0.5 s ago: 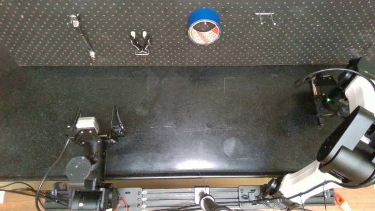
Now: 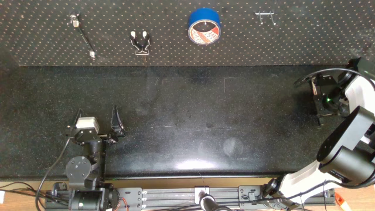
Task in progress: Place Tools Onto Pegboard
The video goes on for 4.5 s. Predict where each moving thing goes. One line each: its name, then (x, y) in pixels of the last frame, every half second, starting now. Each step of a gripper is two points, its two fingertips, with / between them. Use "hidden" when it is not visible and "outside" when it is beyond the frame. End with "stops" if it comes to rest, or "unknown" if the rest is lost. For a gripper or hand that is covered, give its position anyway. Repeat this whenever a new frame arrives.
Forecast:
hammer with black handle: (316, 98) (304, 72) (291, 46) (273, 35) (268, 33) (266, 32) stops
right gripper: (313, 101)/(319, 99) (301, 80)/(307, 78) (288, 59)/(295, 57) (271, 52)/(277, 51) (266, 50)/(272, 48) (263, 64)/(279, 61) (259, 83)/(287, 77) (255, 96)/(290, 89) (251, 102)/(285, 94) (247, 108)/(280, 99)

